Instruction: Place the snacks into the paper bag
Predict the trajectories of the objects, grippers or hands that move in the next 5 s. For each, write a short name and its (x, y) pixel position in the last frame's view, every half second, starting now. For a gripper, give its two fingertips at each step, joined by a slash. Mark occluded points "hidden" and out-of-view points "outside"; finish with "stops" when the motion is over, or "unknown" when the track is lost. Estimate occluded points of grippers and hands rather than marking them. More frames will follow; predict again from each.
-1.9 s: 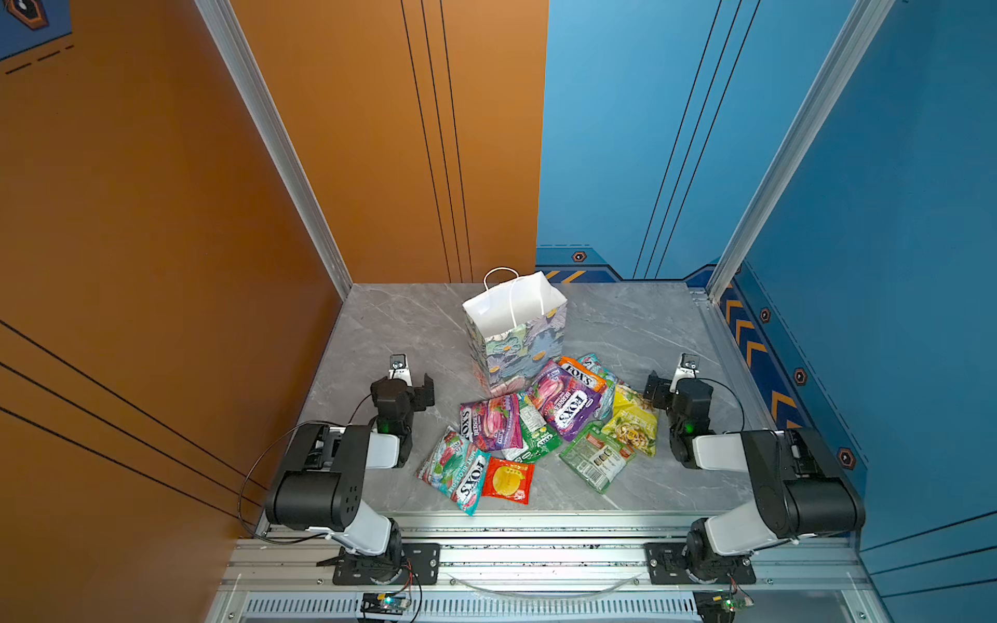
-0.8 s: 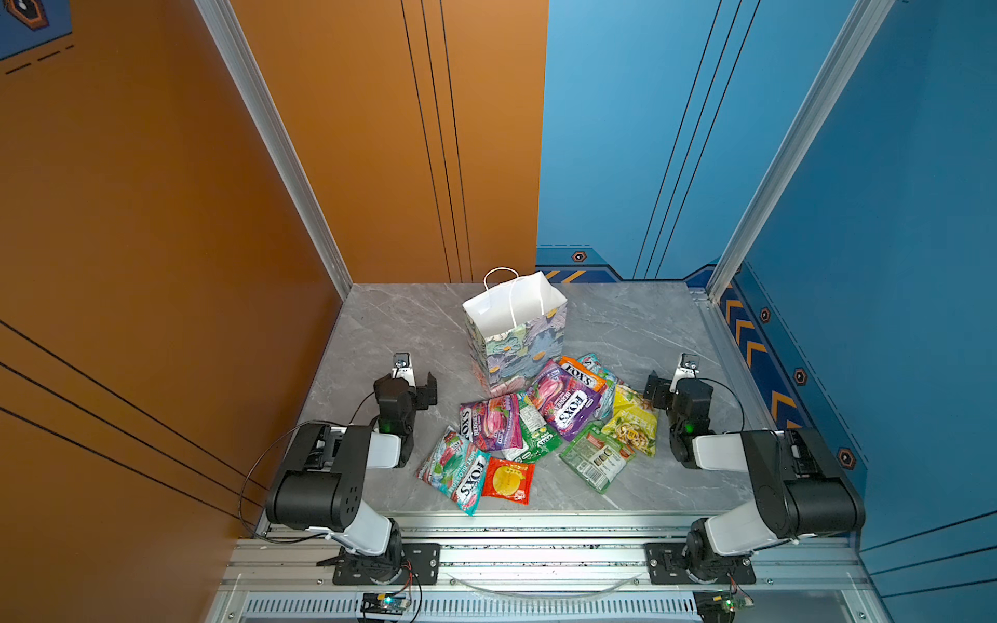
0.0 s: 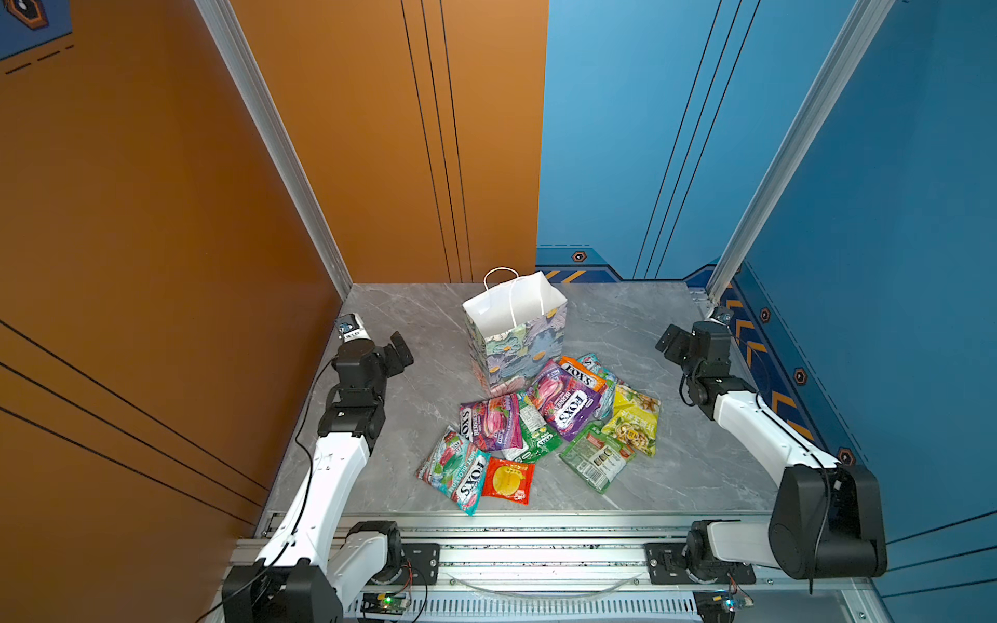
colorful paper bag: (516, 330) (516, 330) (516, 330) (516, 330) (516, 330) (507, 328) (485, 328) (469, 336) stops
purple Fox's candy packet: (564, 399) (564, 399) (564, 399) (564, 399) (564, 399) (564, 399) (564, 399) (564, 399) (562, 399) (557, 397) (569, 358)
left gripper: (396, 332)/(405, 343) (427, 294)/(430, 307) (480, 298)/(477, 313) (496, 292)/(491, 308) (491, 291)/(487, 306) (475, 292)/(472, 306) (458, 299)/(455, 313) (442, 311)/(441, 324) (441, 315)/(441, 327) stops
right gripper: (670, 326)/(656, 346) (632, 326)/(623, 350) (626, 336)/(618, 360) (622, 339)/(614, 364) (620, 341)/(614, 366) (615, 342)/(609, 367) (606, 352)/(597, 374) (597, 378)/(586, 397) (590, 385)/(580, 402) (583, 392)/(580, 400) (576, 349)/(574, 357)

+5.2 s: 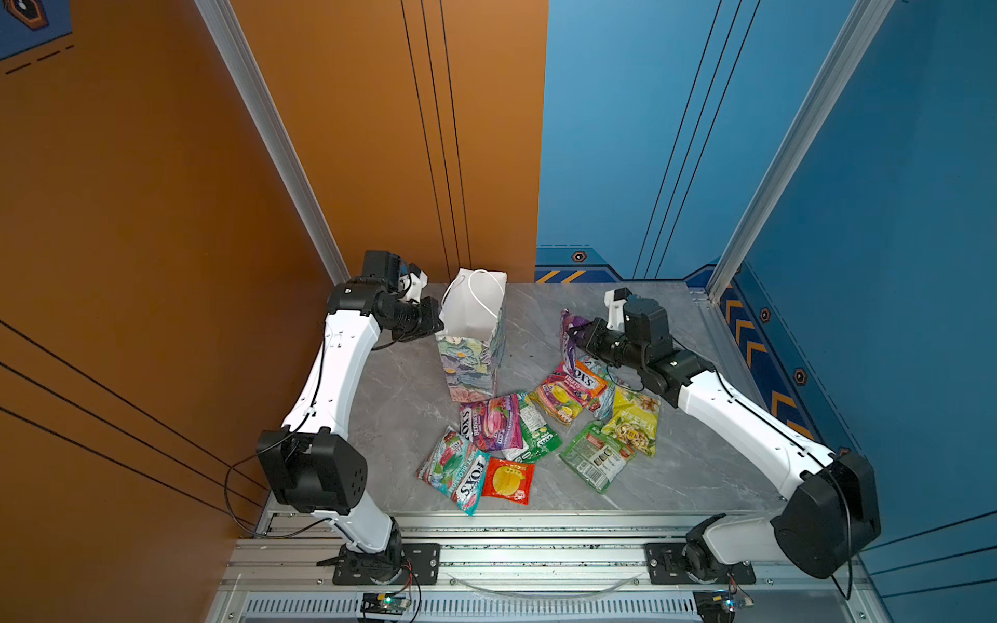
purple Fox's candy packet: (575, 341) (554, 269) (521, 230) (487, 239) (489, 240) (499, 242) (497, 274) (499, 295) (480, 331) (474, 338) (473, 338)
right gripper: (573, 330)/(572, 338) (557, 256)/(556, 265) (523, 216)/(521, 225) (487, 228)/(485, 237) (487, 226)/(486, 235) (497, 226)/(495, 235) (497, 257)/(496, 264) (504, 267)/(503, 275) (506, 264)/(504, 274) (532, 283)/(528, 293) (550, 355)/(544, 367)

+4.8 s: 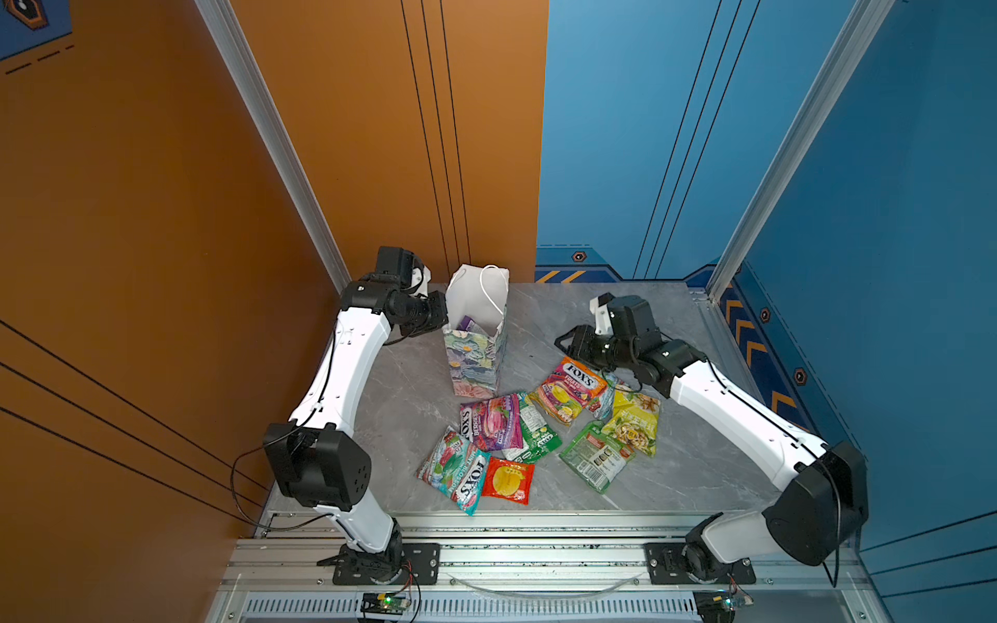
pink Fox's candy packet: (491, 422) (491, 422) (491, 422) (488, 421) (486, 419) (497, 407) (529, 353) (546, 291) (542, 234) (510, 219) (487, 222)
right gripper: (561, 333)/(555, 344) (530, 397)/(522, 413) (524, 407)/(517, 423) (514, 413)/(509, 422) (506, 413)/(503, 419) (514, 394)/(511, 399) (535, 341)/(532, 347) (546, 279)/(543, 285) (540, 221)/(538, 227) (508, 206)/(506, 213) (484, 208)/(483, 215)

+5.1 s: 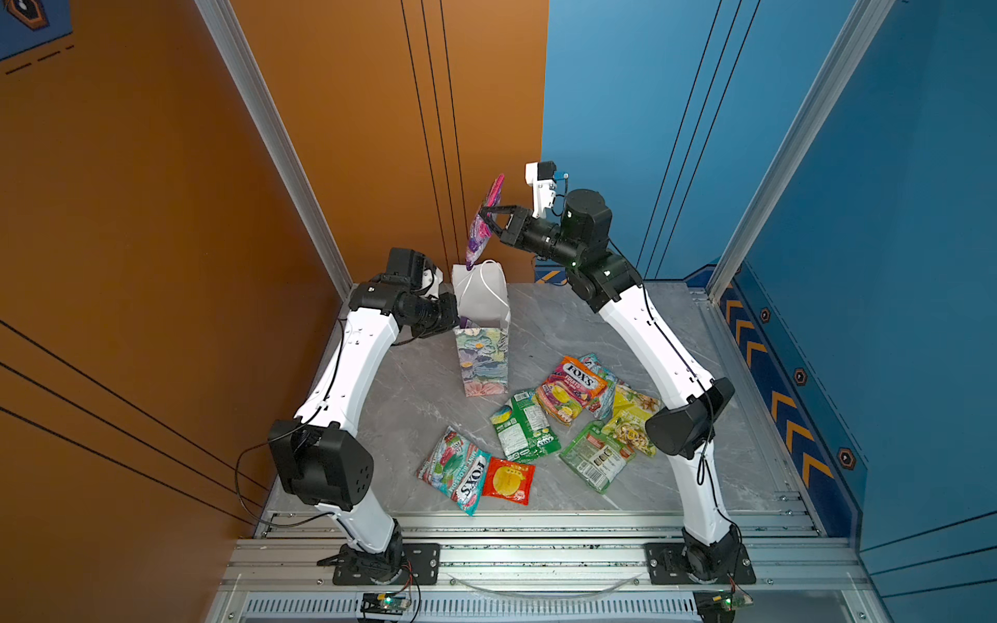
pink Fox's candy packet: (484, 223) (481, 257) (494, 267) (498, 279) (500, 291) (487, 336) hidden hidden hidden hidden hidden
right gripper: (481, 209)/(480, 215) (480, 243)/(478, 249) (492, 252)/(492, 258) (497, 264)/(497, 271) (497, 277)/(496, 283) (496, 275)/(493, 284) (518, 324)/(514, 337) (545, 382)/(539, 399) (550, 407)/(544, 422) (545, 412)/(539, 426) (541, 416)/(536, 425)

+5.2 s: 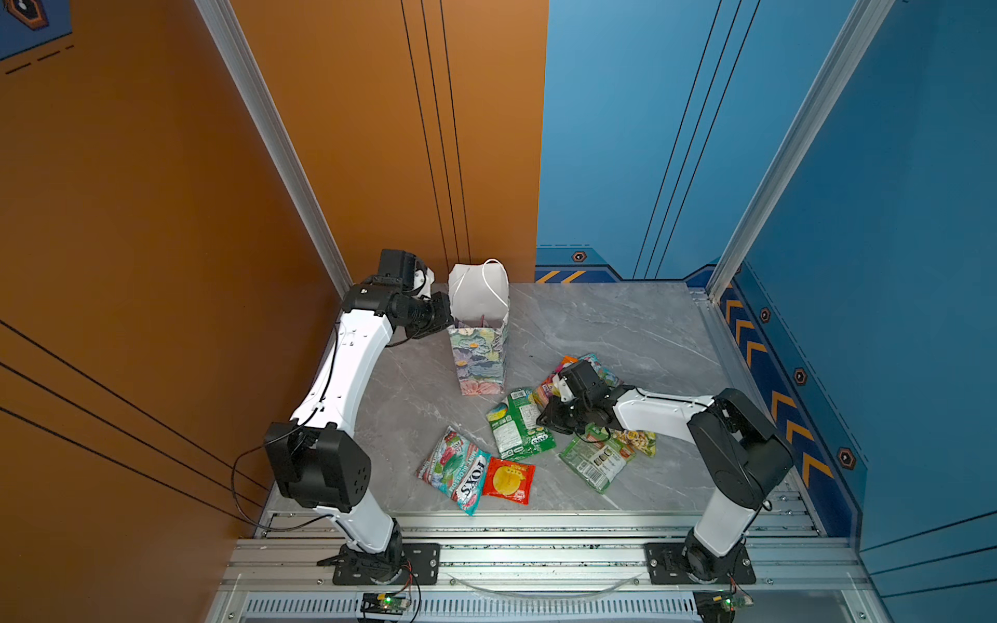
green and white snack packet: (520, 424) (530, 411) (556, 386) (554, 397) (547, 410) (539, 419) (531, 421) (536, 392) (546, 331) (545, 271) (520, 232)
right gripper: (539, 417)/(536, 424) (546, 397)/(543, 403) (559, 371)/(556, 377) (566, 378)/(566, 387) (569, 385)/(571, 396) (556, 399)/(554, 408) (547, 407)/(545, 414) (546, 380)/(544, 386) (552, 321)/(551, 327) (550, 264)/(549, 271) (526, 229)/(525, 237)

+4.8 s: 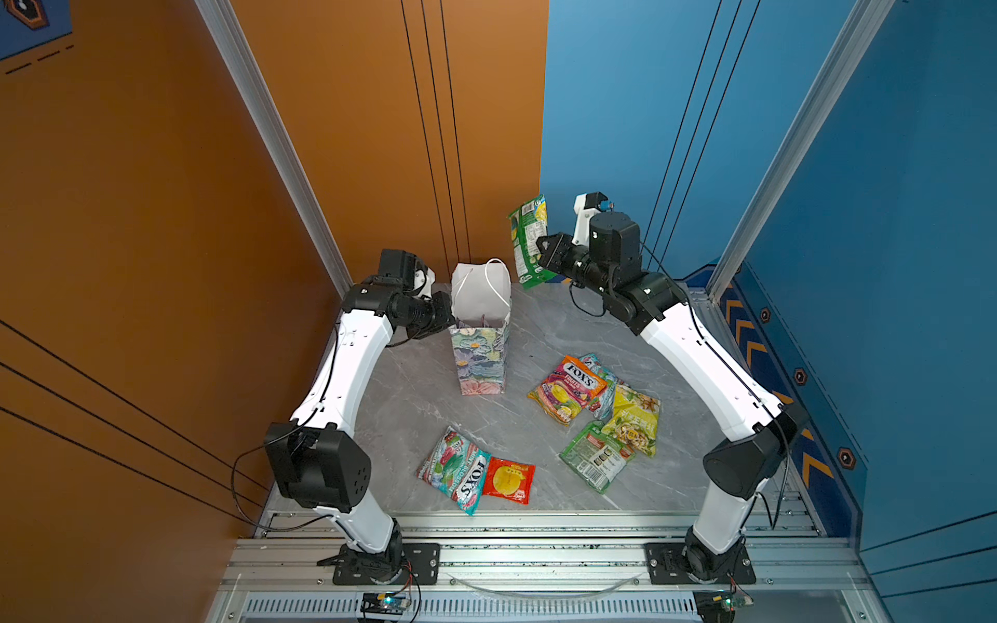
green and white snack packet: (534, 243) (498, 215) (472, 234) (497, 255) (509, 273) (511, 280) (496, 323) (492, 333) stops
right gripper: (539, 238)/(537, 246) (506, 215)/(506, 223) (480, 235)/(480, 243) (505, 254)/(505, 262) (516, 271)/(514, 279) (516, 279)/(514, 288) (518, 274)/(519, 292) (523, 274)/(528, 296) (514, 331)/(517, 350) (492, 392)/(492, 410) (475, 441)/(472, 458)

